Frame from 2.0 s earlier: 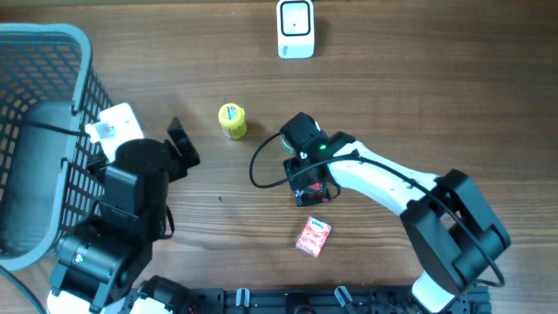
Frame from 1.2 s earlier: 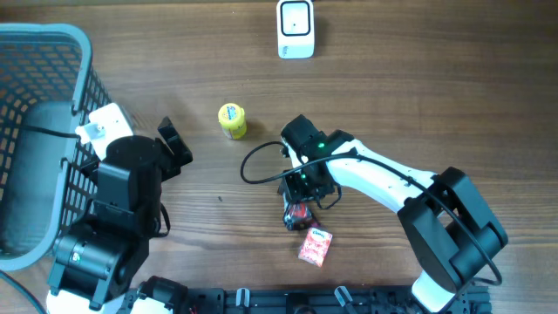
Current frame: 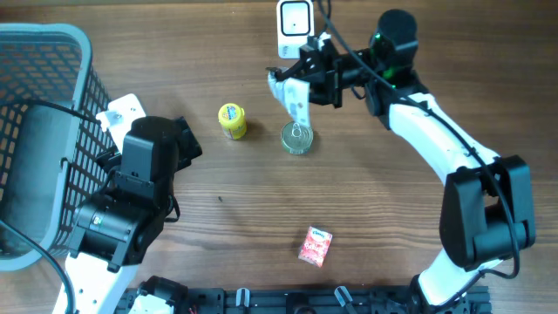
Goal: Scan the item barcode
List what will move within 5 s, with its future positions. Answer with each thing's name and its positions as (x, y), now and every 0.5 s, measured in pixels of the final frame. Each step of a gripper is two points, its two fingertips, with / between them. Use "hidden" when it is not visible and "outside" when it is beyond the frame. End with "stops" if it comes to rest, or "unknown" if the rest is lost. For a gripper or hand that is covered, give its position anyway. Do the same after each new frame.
black and red snack packet: (292, 95) (306, 87) (305, 89) (304, 69) (330, 64) (343, 49) (321, 16) hidden hidden hidden hidden
robot's left gripper: (126, 144)/(176, 122) (126, 149)/(176, 127) (126, 149)/(176, 128) (126, 149)/(176, 127) (126, 149)/(176, 127) (130, 148)/(180, 127) (135, 136)/(184, 116) (131, 137)/(180, 116) stops
robot's right gripper: (279, 83)/(281, 93) (287, 81)/(288, 82) (287, 81)/(287, 82) (293, 64)/(293, 65) (329, 61)/(330, 61) (345, 30)/(346, 30) (304, 19)/(305, 18) outside (281, 5)/(282, 4) outside (476, 39)/(477, 39)

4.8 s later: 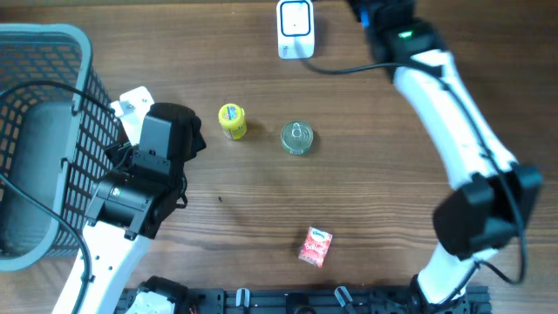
black and red snack packet: hidden (525, 112) (501, 143) (492, 156) stops
green tin can: (296, 137) (296, 137) (296, 137) (296, 137) (296, 137) (296, 137) (296, 137) (296, 139) (294, 142) (286, 157) (282, 179)
robot's left gripper: (129, 141)/(178, 120) (132, 141)/(181, 120) (138, 132)/(187, 111) (138, 132)/(187, 111) (130, 129)/(178, 106) (102, 146)/(150, 117) (104, 150)/(152, 122) (105, 151)/(153, 123) (107, 151)/(154, 123) (108, 150)/(156, 123) (117, 149)/(165, 124)
robot's right gripper: outside (545, 100)/(546, 101) (504, 146)/(515, 155) (494, 131)/(528, 161) (324, 123)/(364, 111) (268, 112)/(307, 101) (275, 130)/(309, 132) (275, 138)/(312, 147) (285, 133)/(311, 145) (275, 149)/(302, 156) (268, 184)/(296, 191)

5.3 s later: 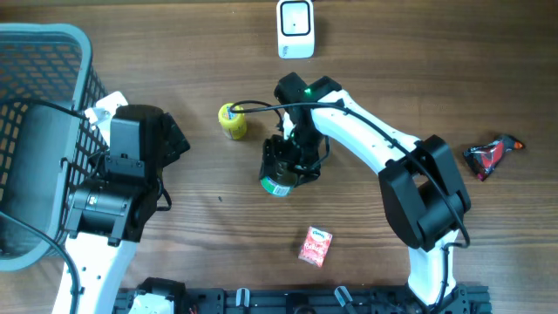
green tin can: (278, 179) (281, 174) hidden (285, 13) (292, 12) (369, 45) (446, 78) (512, 110) (518, 123) (522, 150) (522, 158)
robot's left gripper: (117, 149)/(165, 124) (117, 149)/(165, 124) (120, 147)/(167, 122) (127, 145)/(173, 122) (129, 140)/(175, 116) (131, 133)/(176, 110) (170, 125)/(217, 114) (211, 123)/(251, 118) (219, 125)/(257, 122) (224, 119)/(256, 116) (228, 122)/(250, 119)
robot's right gripper: (262, 178)/(291, 184) (265, 173)/(294, 178) (277, 47)/(306, 43) (274, 14)/(303, 5) (283, 19)/(311, 10) (295, 10)/(326, 1) (404, 54)/(439, 57) (502, 99)/(533, 118) (496, 110)/(524, 130) (514, 146)/(538, 167) (504, 146)/(536, 175)

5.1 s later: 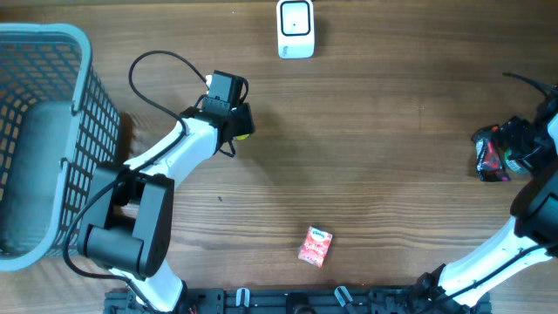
small yellow bottle: (239, 124) hidden hidden hidden (276, 154) (277, 153) (278, 149) (284, 147) (295, 150) (303, 150) (306, 148)
robot's left gripper: (229, 122)/(248, 119) (264, 140)/(284, 147) (267, 150)/(297, 176) (196, 127)/(248, 128) (107, 182)/(152, 148) (107, 185)/(153, 152) (107, 185)/(153, 152) (107, 186)/(153, 152) (106, 189)/(152, 156) stops
robot's right gripper: (502, 145)/(534, 174) (538, 111)/outside (519, 106)/(550, 142) (405, 95)/(445, 104) (292, 162)/(317, 133) (267, 168)/(286, 137) (269, 163)/(287, 136) (280, 144)/(300, 130) (287, 145)/(323, 155) (290, 157)/(329, 147) (281, 150)/(311, 123)

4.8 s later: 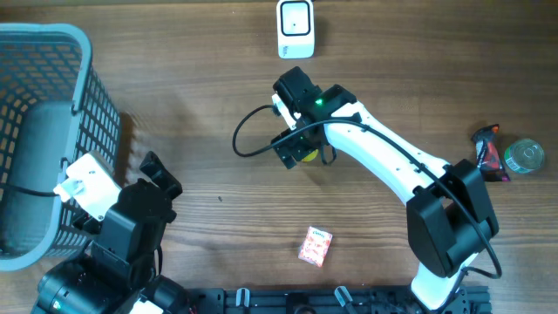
small yellow bottle: (306, 148) (305, 148) (302, 151) (298, 154) (295, 157) (288, 165) (285, 158) (290, 87) (296, 17) (298, 7) (302, 11)
robot's left gripper: (106, 189)/(153, 156) (109, 189)/(155, 157) (109, 189)/(155, 157) (109, 189)/(155, 157) (109, 189)/(155, 157) (109, 189)/(155, 157) (109, 189)/(155, 157) (119, 180)/(167, 150) (109, 176)/(157, 143) (112, 170)/(159, 138) (119, 165)/(166, 135)
robot's right gripper: (284, 154)/(317, 131) (283, 154)/(310, 127) (295, 154)/(313, 136) (299, 154)/(315, 143) (285, 157)/(305, 157) (280, 183)/(301, 189) (263, 151)/(281, 155) (288, 27)/(306, 26) (287, 4)/outside (289, 9)/(307, 6) (290, 15)/(308, 11)

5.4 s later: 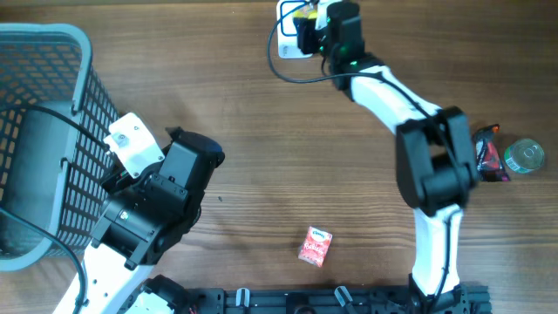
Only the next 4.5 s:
small yellow bottle: (306, 13) hidden (528, 100) (511, 107) stops
robot's left gripper: (119, 164)/(166, 134) (177, 134)/(222, 113) (262, 147)/(305, 149) (269, 150)/(312, 155) (257, 143)/(302, 147) (226, 168)/(272, 167) (164, 156)/(214, 138) (91, 181)/(137, 145) (78, 195)/(123, 158) (79, 196)/(124, 158)
robot's right gripper: (300, 17)/(320, 14) (459, 51)/(483, 58) (526, 92)/(547, 105) (491, 101)/(526, 123) (526, 51)/outside (470, 67)/(518, 82) (336, 124)/(370, 103) (313, 188)/(342, 161) (288, 250)/(313, 219) (296, 256)/(324, 229)

